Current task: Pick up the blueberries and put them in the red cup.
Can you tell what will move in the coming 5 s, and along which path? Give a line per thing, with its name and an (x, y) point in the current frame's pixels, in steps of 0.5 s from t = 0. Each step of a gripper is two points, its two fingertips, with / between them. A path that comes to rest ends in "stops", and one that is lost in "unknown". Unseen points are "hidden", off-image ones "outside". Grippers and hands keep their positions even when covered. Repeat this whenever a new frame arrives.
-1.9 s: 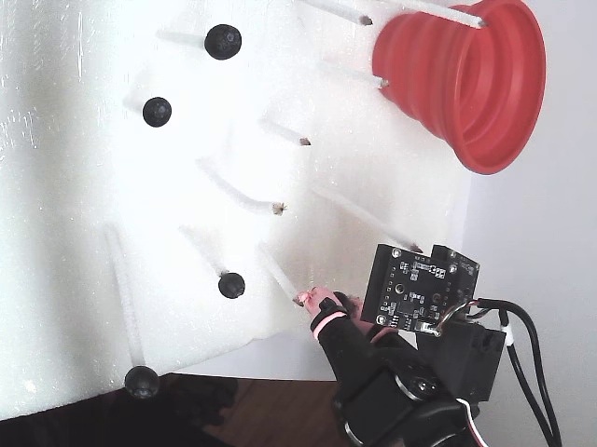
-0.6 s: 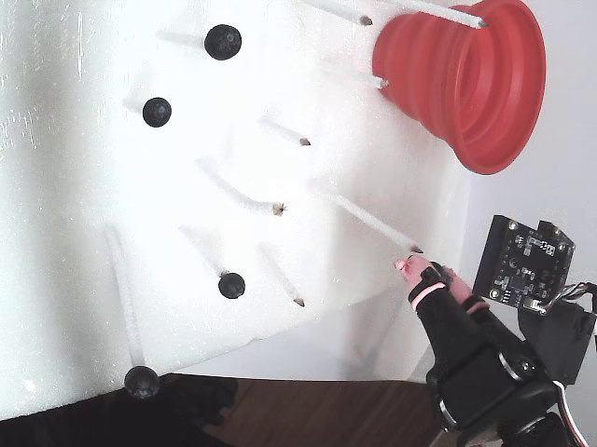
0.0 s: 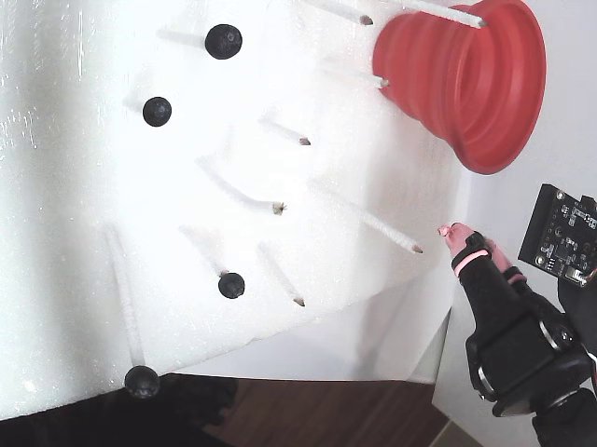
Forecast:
pink-tipped gripper: (448, 230)/(473, 238) (469, 193)/(493, 202) (483, 161)/(505, 171) (490, 130)/(509, 142) (491, 114)/(511, 127) (491, 106)/(511, 123) (488, 130)/(509, 144) (476, 171)/(502, 182) (461, 216)/(493, 224) (424, 259)/(460, 263) (381, 298)/(421, 300)

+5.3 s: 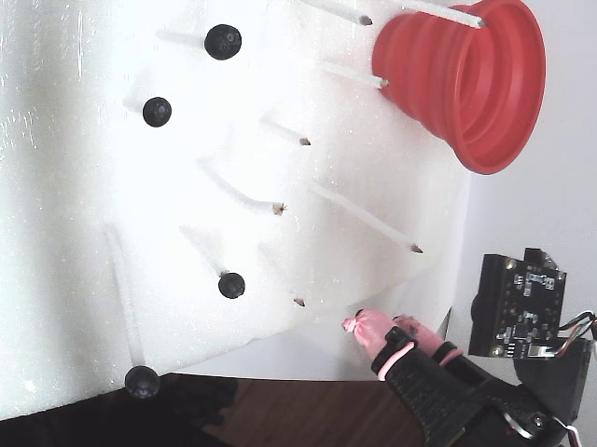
pink-tipped gripper: (355, 322)/(398, 322) (320, 336)/(366, 335) (282, 338)/(329, 336) (256, 330)/(303, 329) (229, 326)/(276, 326) (220, 302)/(270, 304) (211, 291)/(260, 295) (201, 286)/(251, 290) (199, 281)/(244, 285) stops

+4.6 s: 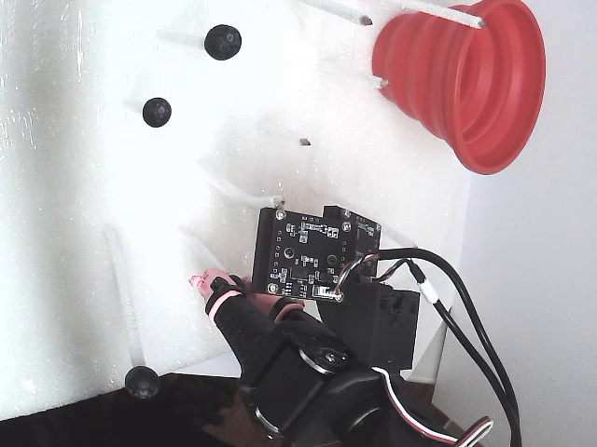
blueberry: (231, 286) (234, 288) (256, 290) (287, 288) (339, 263) (382, 239) hidden hidden hidden hidden hidden
pink-tipped gripper: (201, 280)/(239, 284) (204, 281)/(240, 285) (226, 284)/(261, 286) (257, 283)/(292, 283) (310, 255)/(344, 258) (364, 223)/(396, 229) (421, 190)/(449, 198) (465, 161)/(490, 171) (471, 147)/(493, 159) (483, 128)/(504, 140) (484, 119)/(505, 132)

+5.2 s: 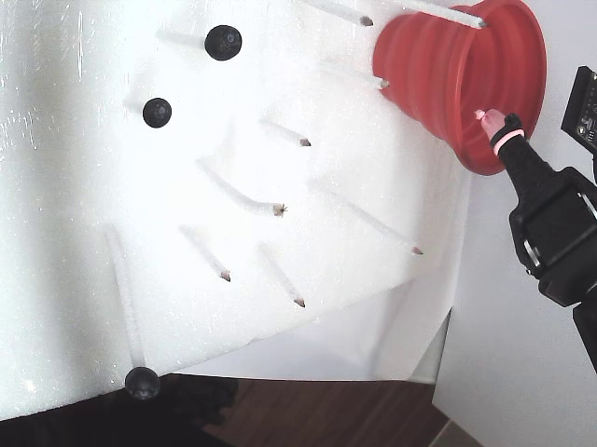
pink-tipped gripper: (484, 115)/(506, 129) (478, 128)/(504, 141) (470, 149)/(499, 161) (443, 175)/(477, 183) (416, 167)/(458, 174) (391, 151)/(440, 158) (358, 134)/(414, 141) (291, 115)/(355, 124) (239, 100)/(307, 106) (210, 87)/(278, 93) (192, 59)/(260, 69)

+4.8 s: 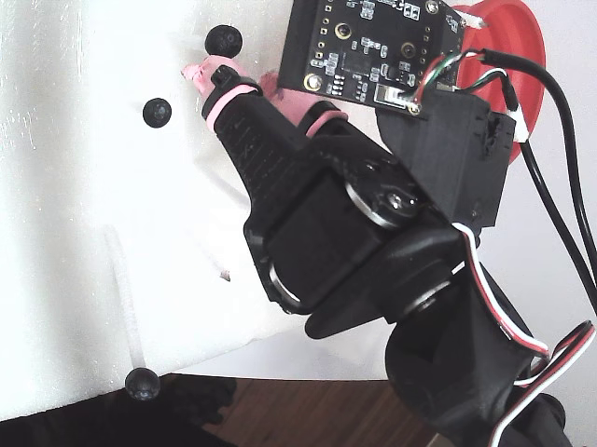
blueberry: (223, 42) (225, 42) (217, 38) (216, 40) (218, 41) (227, 37) (236, 32) (263, 42) (317, 70) (368, 93) (417, 114)
pink-tipped gripper: (199, 71)/(267, 79) (182, 42)/(250, 55) (168, 37)/(231, 52) (169, 34)/(226, 48) (173, 37)/(226, 50) (183, 32)/(236, 45) (193, 26)/(246, 40) (220, 34)/(273, 47) (273, 61)/(326, 71) (326, 82)/(375, 91) (379, 102)/(421, 111)

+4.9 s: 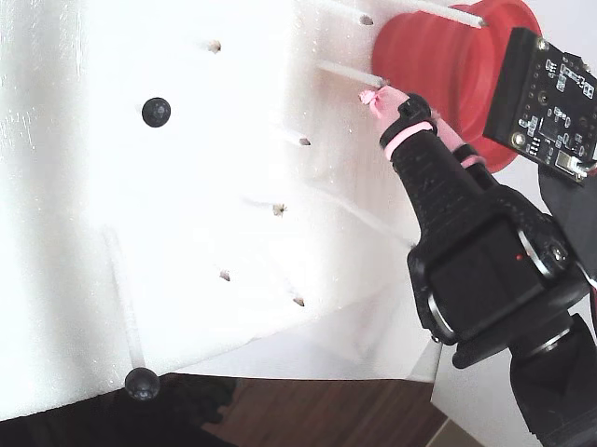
blueberry: (413, 109) (434, 136) hidden hidden hidden hidden hidden hidden hidden hidden hidden
pink-tipped gripper: (374, 97)/(417, 106) (399, 125)/(436, 133) (442, 137)/(471, 148) (464, 133)/(489, 145) (478, 126)/(500, 138) (476, 124)/(498, 137) (469, 125)/(493, 138) (459, 134)/(487, 146) (444, 158)/(475, 168) (416, 185)/(454, 191) (376, 200)/(421, 204)

